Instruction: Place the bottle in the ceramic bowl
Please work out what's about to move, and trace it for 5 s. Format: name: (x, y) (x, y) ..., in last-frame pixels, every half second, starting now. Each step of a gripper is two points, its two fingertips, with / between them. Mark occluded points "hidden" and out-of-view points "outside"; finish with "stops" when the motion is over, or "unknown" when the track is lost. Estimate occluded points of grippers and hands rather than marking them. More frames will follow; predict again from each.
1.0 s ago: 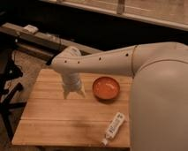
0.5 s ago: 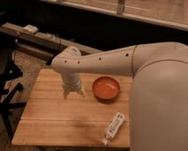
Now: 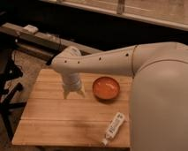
robot's right gripper: (66, 99)/(84, 97) (66, 99)/(84, 97) (66, 99)/(84, 97) (66, 99)/(84, 97) (71, 100)/(90, 99) (82, 107)/(101, 108) (91, 114)/(111, 117) (97, 122)/(116, 128) (103, 125)/(122, 132) (108, 125)/(126, 135) (109, 125)/(126, 134)

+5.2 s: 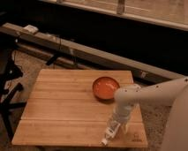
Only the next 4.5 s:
clear plastic bottle with white label: (114, 128) (113, 128) (112, 127) (113, 120) (116, 99) (115, 90) (110, 85) (104, 83) (105, 83) (107, 84)
robot's right gripper: (108, 124)/(125, 133) (107, 123)/(123, 131) (111, 125)/(115, 127) (114, 120)/(116, 120) (117, 98)/(119, 98) (119, 85)/(121, 86) (107, 83)/(114, 85) (97, 80)/(114, 83) stops

